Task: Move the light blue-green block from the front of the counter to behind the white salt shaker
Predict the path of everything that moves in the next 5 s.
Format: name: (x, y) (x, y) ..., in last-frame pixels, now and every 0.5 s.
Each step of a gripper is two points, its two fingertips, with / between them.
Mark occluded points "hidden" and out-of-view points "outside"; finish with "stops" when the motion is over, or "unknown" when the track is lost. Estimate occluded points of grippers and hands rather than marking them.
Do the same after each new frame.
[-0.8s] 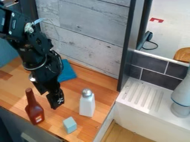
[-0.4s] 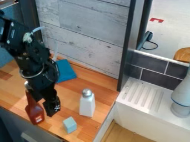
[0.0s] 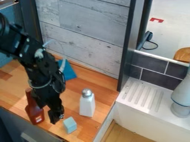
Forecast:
light blue-green block: (70, 125) (70, 125) (70, 125) (70, 126) (73, 127) (80, 115) (93, 82) (92, 67) (90, 74) (90, 82) (91, 83)
black robot gripper: (42, 108)/(54, 123) (49, 117)/(60, 132) (56, 122)/(68, 136) (63, 125)/(73, 137) (68, 127)/(76, 137) (75, 116)/(84, 125) (87, 83)/(96, 90) (86, 68)/(95, 75) (84, 75)/(92, 81) (84, 83)/(92, 88) (83, 84)/(94, 90)

